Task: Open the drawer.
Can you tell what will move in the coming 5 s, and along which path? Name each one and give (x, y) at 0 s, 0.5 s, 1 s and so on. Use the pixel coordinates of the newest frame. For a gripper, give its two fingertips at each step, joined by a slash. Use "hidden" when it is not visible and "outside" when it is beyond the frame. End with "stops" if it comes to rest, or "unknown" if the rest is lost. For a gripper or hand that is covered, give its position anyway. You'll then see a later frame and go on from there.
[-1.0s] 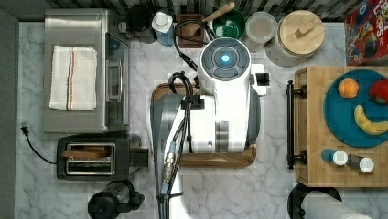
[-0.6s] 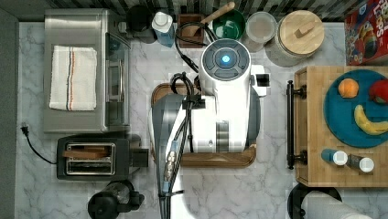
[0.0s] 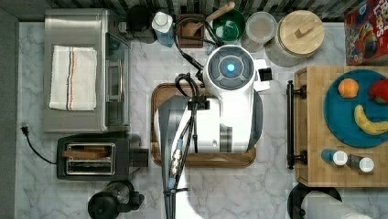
gripper: (237, 98)/(212, 81) (247, 114)/(219, 106) (272, 119)/(244, 115) (291, 109)/(262, 108) (301, 105)/(271, 105) (307, 104)/(278, 104) (308, 112)/(280, 112) (301, 116)/(276, 115) (301, 123)/(275, 121) (297, 120)/(271, 116) (297, 120)/(271, 115)

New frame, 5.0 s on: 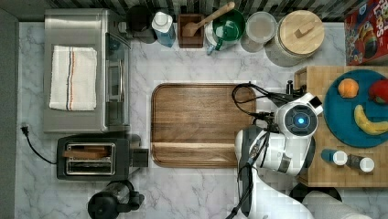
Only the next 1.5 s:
wooden drawer with black handle: (333, 126) (326, 126) (304, 126) (282, 126)
gripper: (297, 120)/(271, 115) (286, 119)/(261, 114) (251, 114)/(227, 110) (232, 112)/(208, 109)

